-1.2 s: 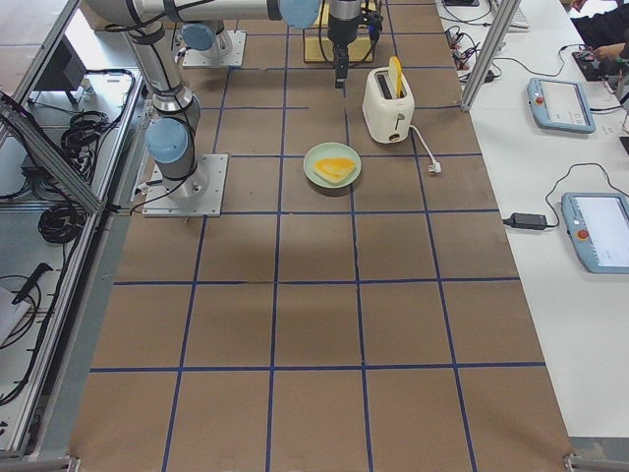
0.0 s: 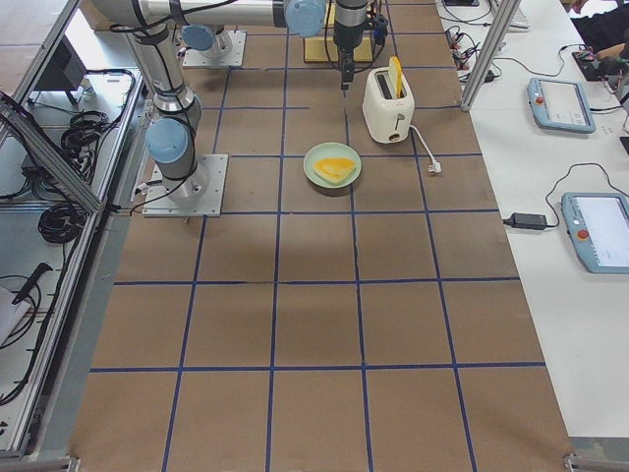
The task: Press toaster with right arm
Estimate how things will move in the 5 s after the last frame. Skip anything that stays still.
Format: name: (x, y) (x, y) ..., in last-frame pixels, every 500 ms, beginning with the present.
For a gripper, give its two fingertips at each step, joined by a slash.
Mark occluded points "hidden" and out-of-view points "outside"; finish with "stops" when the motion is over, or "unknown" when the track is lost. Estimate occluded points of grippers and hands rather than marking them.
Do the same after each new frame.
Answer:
black robot gripper: (345, 90)/(346, 86) (357, 89)/(358, 84) (362, 88)/(363, 84) (366, 88)/(367, 84) (373, 88)/(374, 84) (383, 94)/(385, 89) (396, 104)/(397, 100) (407, 113)/(409, 109) (407, 116)/(409, 112) (407, 119)/(409, 115) (407, 123)/(409, 119)

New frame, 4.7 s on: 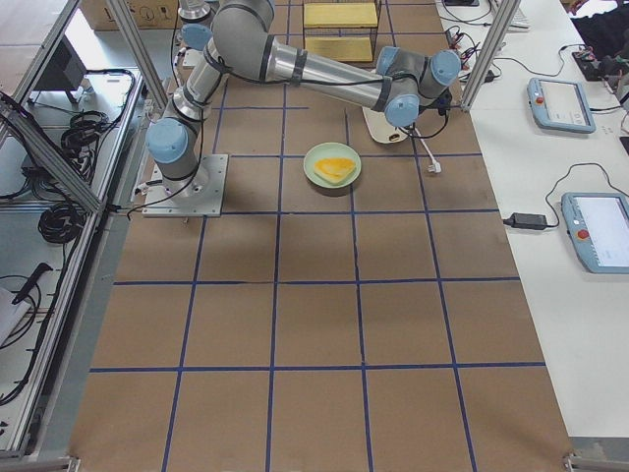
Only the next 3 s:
black robot gripper: (407, 120)/(409, 116) (406, 125)/(408, 121) (406, 131)/(408, 127) (411, 126)/(414, 121) (417, 119)/(423, 113) (412, 111)/(416, 102) (379, 100)/(374, 83)

